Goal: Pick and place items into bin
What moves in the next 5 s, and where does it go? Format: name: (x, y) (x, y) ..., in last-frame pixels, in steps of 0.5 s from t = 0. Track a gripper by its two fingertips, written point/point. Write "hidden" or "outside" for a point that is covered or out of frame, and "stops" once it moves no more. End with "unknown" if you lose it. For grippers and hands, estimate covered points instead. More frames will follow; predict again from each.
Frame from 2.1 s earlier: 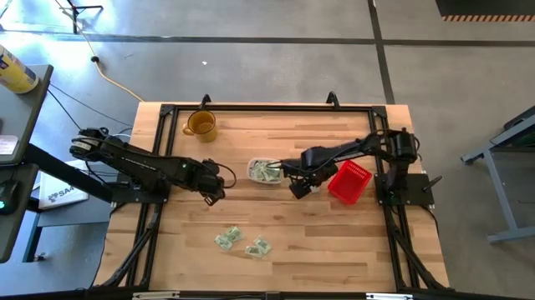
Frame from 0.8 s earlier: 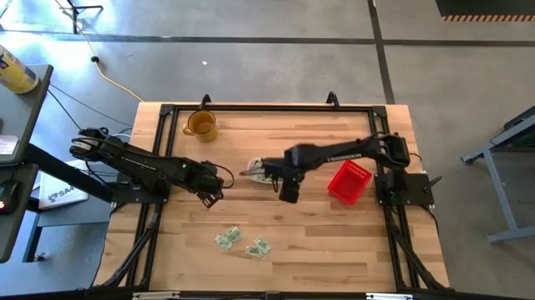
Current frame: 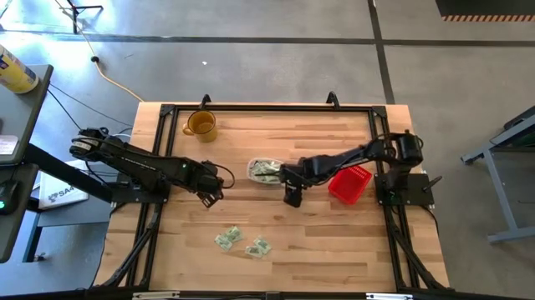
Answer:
small green packet: (223, 242) (223, 242) (223, 242) (223, 242) (223, 242) hidden hidden hidden hidden (264, 171) (263, 171)
robot's left gripper: (202, 183)/(207, 189) (202, 183)/(208, 189) (208, 184)/(213, 190) (209, 202)/(214, 209) (217, 235)/(219, 244) (219, 233)/(220, 249) (216, 237)/(216, 243) (219, 224)/(219, 224) (252, 170)/(253, 170) (254, 165)/(256, 171) (223, 170)/(227, 178)
robot's right gripper: (288, 193)/(293, 182) (297, 191)/(298, 191) (268, 170)/(268, 169) (269, 179)/(272, 165) (292, 205)/(289, 188) (297, 204)/(298, 186) (294, 202)/(297, 185) (298, 204)/(303, 187) (309, 212)/(317, 196) (290, 202)/(298, 186) (280, 167)/(282, 164)

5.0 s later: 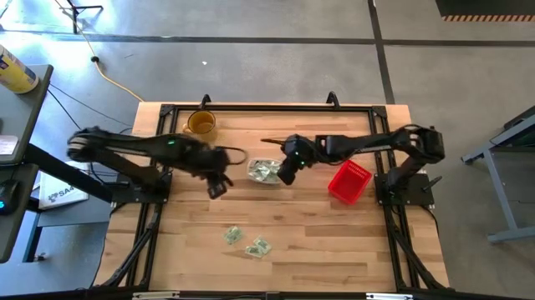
small green packet: (233, 235) (233, 235) (233, 235) hidden hidden hidden hidden (232, 221) stops
robot's left gripper: (223, 170)/(227, 178) (213, 175)/(217, 180) (217, 174)/(221, 180) (216, 204)/(222, 212) (229, 233)/(236, 241) (231, 235)/(237, 242) (242, 218)/(243, 220) (262, 166)/(262, 167) (257, 171)/(257, 172) (252, 159)/(255, 166) (230, 208)/(234, 219)
robot's right gripper: (280, 167)/(282, 164) (278, 172)/(278, 172) (271, 173)/(272, 172) (298, 200)/(298, 193) (318, 223)/(317, 207) (319, 224)/(319, 209) (317, 222)/(319, 207) (319, 213)/(326, 199) (318, 212)/(326, 200) (318, 210)/(325, 197) (317, 208)/(322, 194)

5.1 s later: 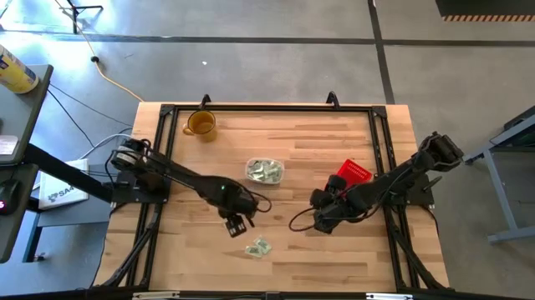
small green packet: (232, 221) hidden hidden hidden (266, 171) (266, 171) (266, 171) hidden hidden hidden (266, 171)
small green packet: (254, 252) (254, 252) (254, 252) (254, 252) (254, 252) (254, 252) hidden hidden hidden (255, 224) (255, 224)
small green packet: (262, 244) (262, 244) (262, 244) (262, 244) (262, 244) (262, 244) hidden hidden hidden hidden (267, 172)
robot's left gripper: (231, 214)/(235, 224) (227, 214)/(230, 220) (239, 208)/(239, 208) (258, 173)/(258, 174) (242, 174)/(244, 188) (214, 203)/(215, 215) (207, 209)/(208, 220) (209, 205)/(211, 215) (212, 204)/(215, 213) (229, 212)/(231, 222) (249, 217)/(250, 230)
robot's right gripper: (316, 209)/(321, 194) (314, 209)/(319, 195) (305, 214)/(310, 200) (309, 220)/(316, 207) (290, 243)/(293, 227) (268, 250)/(275, 236) (266, 246)/(269, 239) (266, 215)/(266, 215) (267, 172)/(267, 172) (271, 187)/(272, 171) (301, 208)/(308, 190)

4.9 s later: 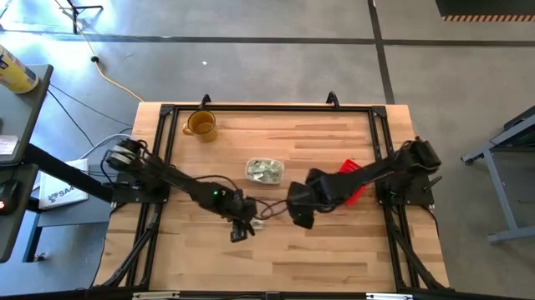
small green packet: (255, 224) hidden hidden hidden (262, 169) stops
robot's left gripper: (246, 217)/(248, 229) (255, 216)/(256, 223) (270, 186)/(270, 186) (262, 165)/(263, 169) (248, 162)/(250, 174) (221, 190)/(217, 205) (193, 145)/(192, 158) (207, 162)/(208, 174) (207, 158)/(210, 170) stops
robot's right gripper: (299, 206)/(305, 188) (305, 212)/(312, 195) (312, 205)/(320, 193) (314, 203)/(321, 193) (323, 176)/(328, 170) (319, 192)/(317, 185) (341, 157)/(341, 151) (329, 166)/(329, 159) (329, 173)/(328, 165) (333, 166)/(333, 159) (332, 162)/(333, 157)

